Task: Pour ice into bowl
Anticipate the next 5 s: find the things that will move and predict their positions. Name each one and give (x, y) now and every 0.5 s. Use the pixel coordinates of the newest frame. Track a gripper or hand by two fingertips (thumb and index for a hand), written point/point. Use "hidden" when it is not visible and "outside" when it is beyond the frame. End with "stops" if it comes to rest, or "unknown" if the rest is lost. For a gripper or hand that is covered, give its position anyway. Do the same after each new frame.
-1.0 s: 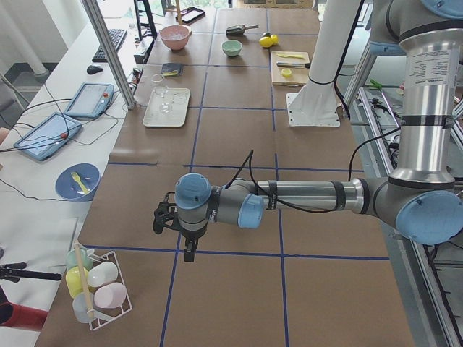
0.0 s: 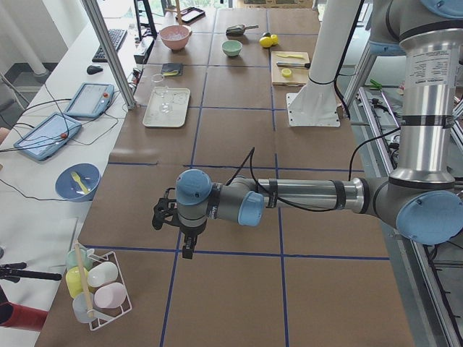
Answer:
green bowl: (231, 48) (231, 48) (231, 48) (231, 48) (231, 49) (231, 49) (230, 53) (229, 57) (230, 67) (236, 92) (236, 106)
hand on the left: outside outside outside outside outside outside outside outside (14, 68)/(11, 72) (20, 68)/(18, 73) (22, 68)/(21, 73)
robot's left gripper: (190, 253)/(196, 227) (188, 250)/(195, 224) (187, 247)/(194, 221) (187, 246)/(194, 221) (187, 247)/(194, 221) (185, 242)/(193, 217) (194, 211)/(203, 188) (224, 195)/(230, 173) (232, 189)/(235, 168) (236, 188)/(237, 168) (241, 187)/(242, 168)
robot's right gripper: (224, 4)/outside (224, 18)/(224, 14) (227, 32)/(228, 27) (232, 44)/(233, 39) (233, 48)/(234, 44) (233, 47)/(233, 47) (233, 43)/(233, 42) (230, 43)/(231, 43) (236, 65)/(236, 65) (245, 90)/(245, 90) (238, 108)/(238, 108)

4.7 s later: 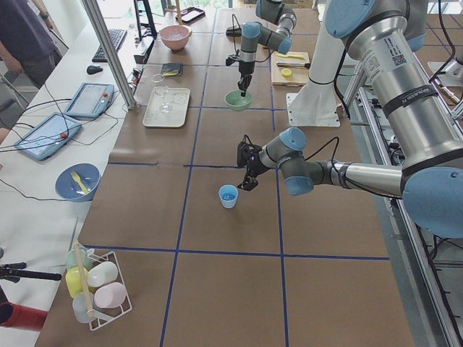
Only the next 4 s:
green bowl: (238, 100) (235, 108) (232, 116) (230, 120) stops
hand on the right: (51, 27)/(54, 28) (55, 20)/(58, 22) (59, 13)/(62, 16) outside outside outside outside outside outside
robot's left gripper: (239, 187)/(240, 168) (241, 187)/(242, 168) (242, 190)/(243, 172) (245, 197)/(244, 179) (243, 207)/(242, 189) (238, 208)/(236, 190) (233, 204)/(231, 186) (230, 205)/(228, 187) (229, 206)/(227, 188)
robot's right gripper: (243, 98)/(243, 98) (236, 111)/(236, 110) (233, 113)/(235, 110) (224, 104)/(232, 97) (222, 83)/(227, 76) (220, 74)/(226, 66) stops

